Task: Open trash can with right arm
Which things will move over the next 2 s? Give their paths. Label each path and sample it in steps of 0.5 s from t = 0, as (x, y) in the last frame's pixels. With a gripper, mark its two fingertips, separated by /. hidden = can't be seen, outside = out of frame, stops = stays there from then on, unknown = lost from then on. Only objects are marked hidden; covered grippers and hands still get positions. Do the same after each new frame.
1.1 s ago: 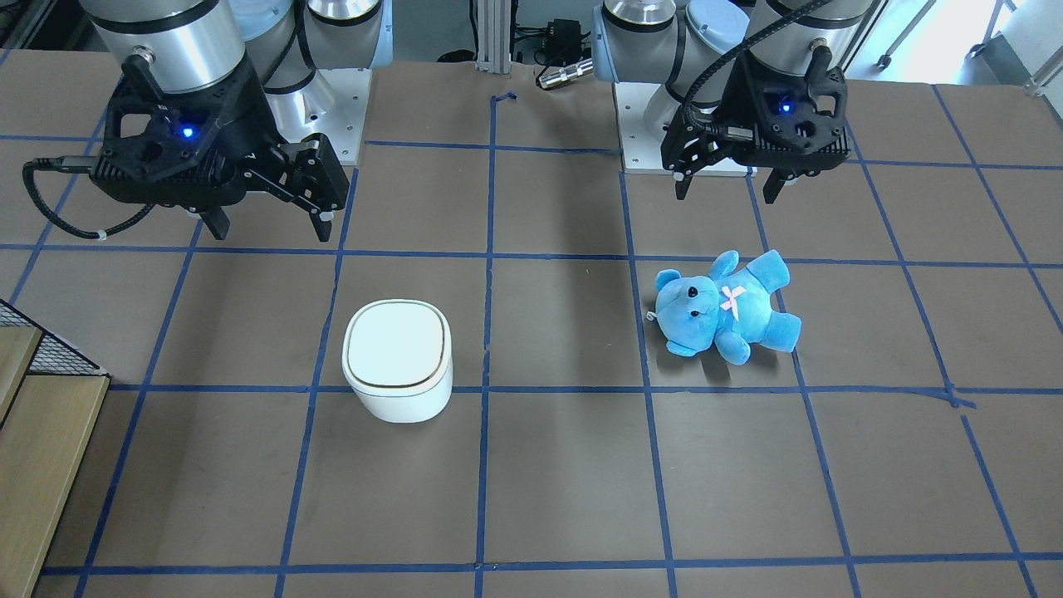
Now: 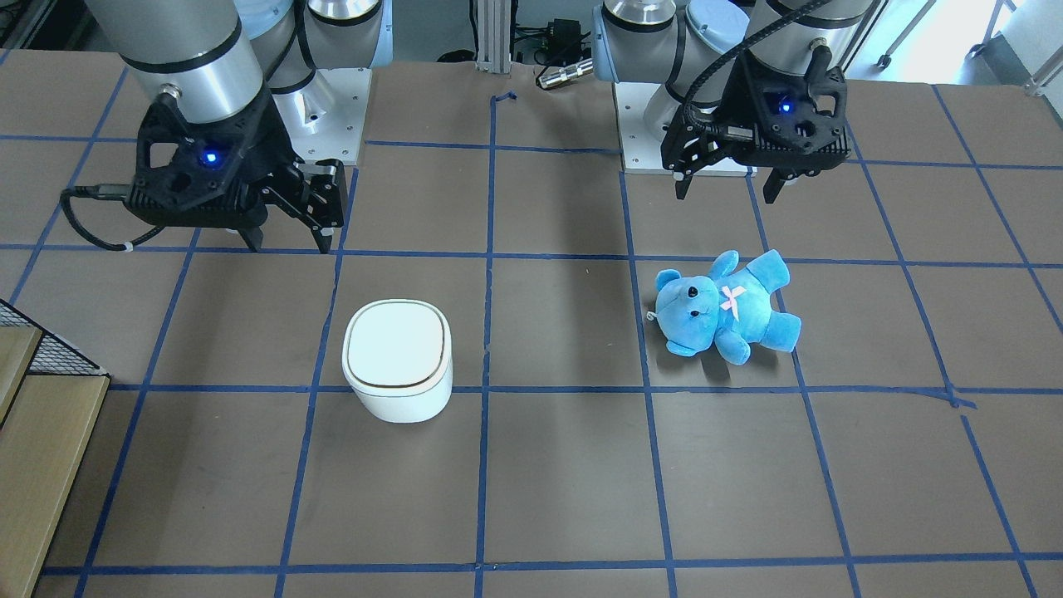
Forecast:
white trash can lid: (397, 342) (397, 342) (397, 342) (399, 340) (414, 327)
robot's right gripper: (324, 244)/(256, 242) (347, 292)/(345, 292) (367, 333)/(367, 333) (368, 341)/(368, 341) (369, 284)/(319, 282)

